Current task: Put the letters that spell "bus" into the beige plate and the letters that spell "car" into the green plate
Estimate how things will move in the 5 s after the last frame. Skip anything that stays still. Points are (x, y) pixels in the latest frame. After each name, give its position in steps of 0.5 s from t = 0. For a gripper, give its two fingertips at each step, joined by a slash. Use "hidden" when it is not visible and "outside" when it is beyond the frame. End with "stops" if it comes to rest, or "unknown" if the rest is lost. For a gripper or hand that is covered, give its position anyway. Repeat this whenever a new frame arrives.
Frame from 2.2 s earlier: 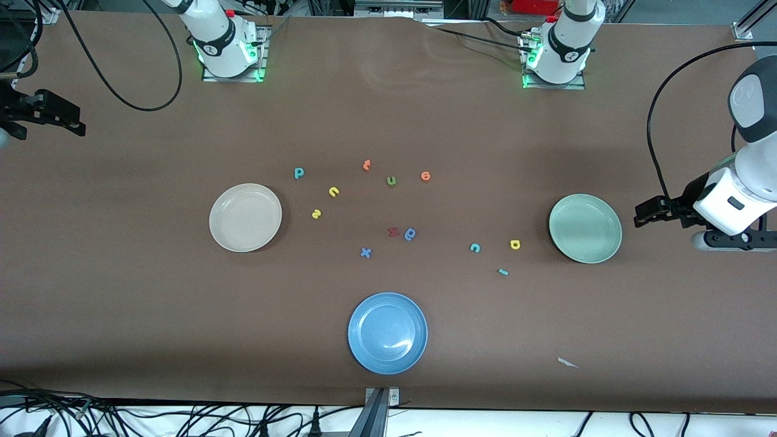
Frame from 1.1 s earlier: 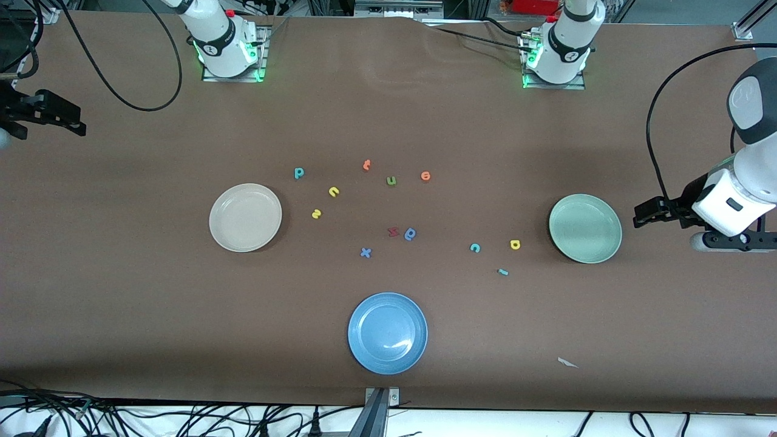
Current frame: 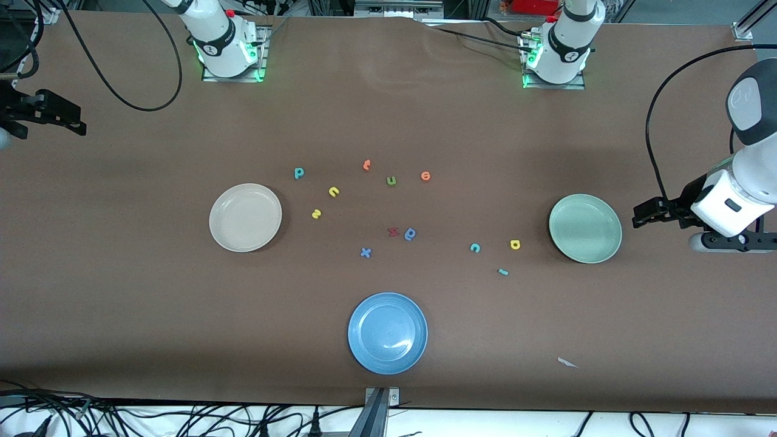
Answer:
robot's left gripper: (635, 223)/(678, 224) (634, 224)/(676, 224) (633, 224)/(676, 224) (633, 224)/(676, 225) (633, 224)/(676, 225) (633, 224)/(675, 225) (633, 224)/(675, 225) (628, 224)/(670, 225) (576, 228)/(615, 226) (535, 240)/(569, 233) (510, 239)/(540, 232)

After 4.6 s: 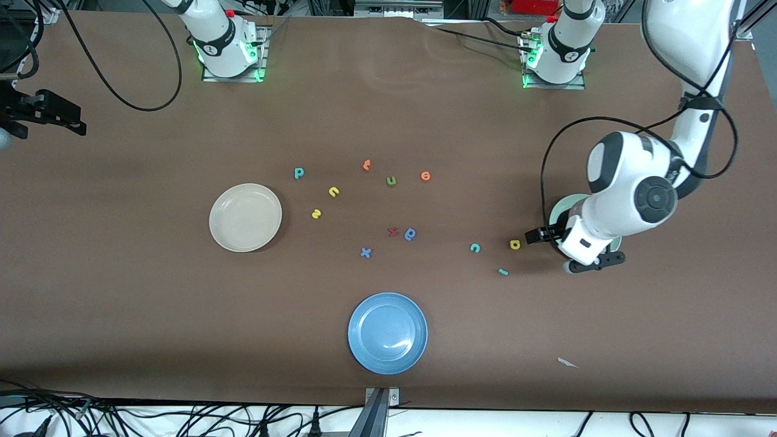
yellow letter a: (515, 244) (515, 244) (515, 244) (515, 244) (516, 244) (531, 245) (590, 233) (603, 232) (602, 240) hidden hidden
robot's left gripper: (529, 239)/(561, 233) (506, 240)/(535, 233) (503, 242)/(526, 237) (504, 241)/(522, 237) (509, 241)/(517, 239) (522, 240)/(530, 238) (584, 226)/(593, 225) (596, 223)/(606, 222) (586, 229)/(617, 225) (552, 250)/(583, 239) (518, 272)/(541, 251)
robot's right gripper: (29, 133)/(82, 130) (29, 133)/(83, 130) (29, 133)/(83, 130) (29, 133)/(83, 130) (28, 132)/(82, 132) (39, 137)/(91, 135) (87, 164)/(136, 159) (176, 205)/(219, 200) (238, 200)/(276, 196) (254, 192)/(289, 188) (263, 190)/(296, 186)

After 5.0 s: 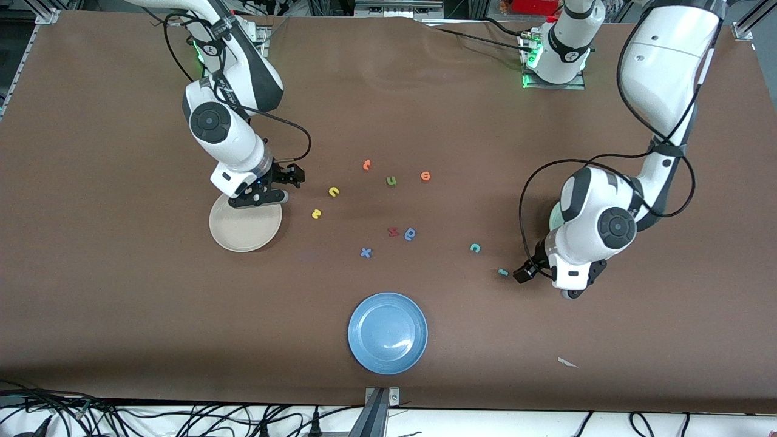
teal letter r: (503, 272) (503, 272) (503, 272) (503, 272) (506, 270) (534, 253) (562, 236) (579, 226) hidden hidden hidden
robot's left gripper: (516, 273)/(538, 252) (504, 278)/(521, 252) (500, 278)/(512, 255) (494, 275)/(502, 258) (497, 270)/(499, 267) (525, 262)/(528, 260) (575, 231)/(578, 230) (579, 221)/(587, 218) (561, 231)/(590, 221) (506, 255)/(530, 234) (473, 253)/(493, 234)
robot's right gripper: (263, 190)/(296, 186) (271, 189)/(303, 184) (284, 184)/(314, 179) (286, 178)/(315, 173) (285, 175)/(314, 170) (288, 175)/(314, 170) (293, 175)/(310, 172) (297, 175)/(307, 173) (290, 171)/(299, 170) (260, 181)/(271, 180) (242, 189)/(254, 186)

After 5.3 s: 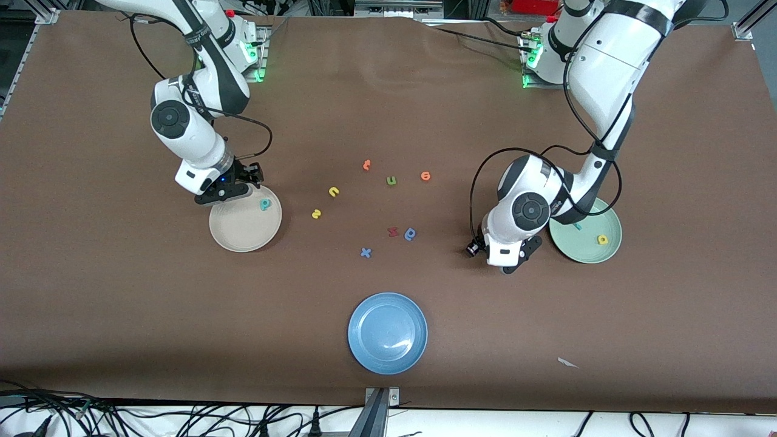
teal letter c: hidden (476, 254) (477, 255) (478, 257) hidden hidden hidden hidden hidden (560, 221) (560, 221)
yellow letter s: (316, 214) (316, 214) hidden hidden hidden hidden hidden hidden hidden hidden (249, 226)
robot's left gripper: (468, 248)/(485, 232) (464, 248)/(480, 234) (467, 249)/(479, 238) (472, 257)/(484, 245) (474, 263)/(485, 250) (476, 262)/(483, 253) (478, 262)/(483, 255) (530, 245)/(538, 239) (567, 224)/(576, 220) (560, 229)/(583, 220) (586, 235)/(623, 224)
robot's right gripper: (234, 192)/(256, 187) (249, 203)/(280, 197) (290, 206)/(321, 202) (297, 211)/(325, 208) (303, 212)/(329, 208) (306, 214)/(326, 211) (309, 215)/(323, 213) (307, 216)/(315, 215) (264, 217)/(273, 216) (232, 218)/(249, 214) (243, 211)/(276, 207)

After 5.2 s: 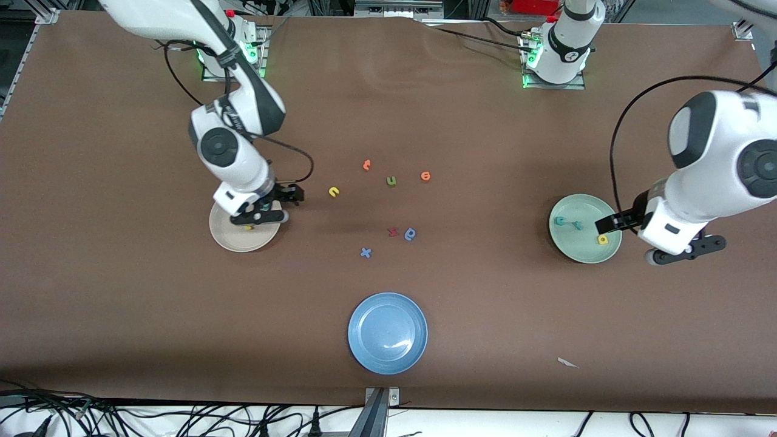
yellow letter u: (334, 191) hidden (334, 191) (334, 191) hidden hidden hidden hidden (253, 207) stops
robot's left gripper: (601, 228)/(640, 218) (623, 219)/(667, 211) (629, 216)/(675, 211) (626, 209)/(673, 206) stops
robot's right gripper: (263, 206)/(296, 203) (309, 194)/(340, 195) (322, 192)/(351, 193) (322, 193)/(348, 193) (327, 195)/(342, 194) (330, 195)/(339, 194) (304, 199)/(314, 199) (248, 207)/(259, 206) (225, 210)/(252, 205) (208, 211)/(243, 205) (165, 196)/(207, 195)

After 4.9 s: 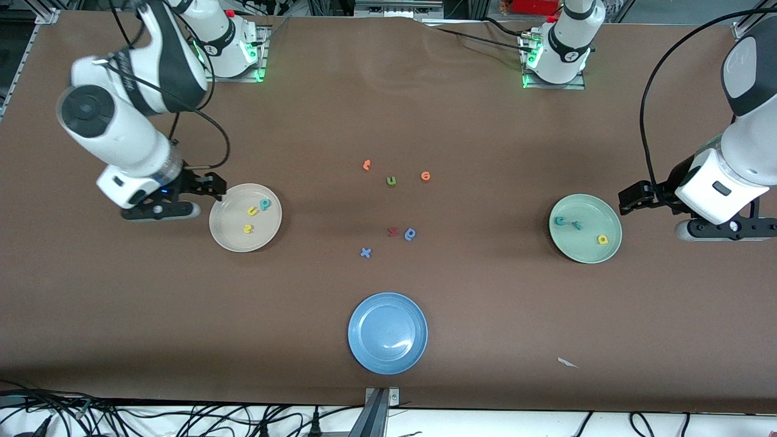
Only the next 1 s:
robot's right gripper: (178, 201)/(218, 198) (114, 179)/(160, 177) (85, 165)/(134, 164)

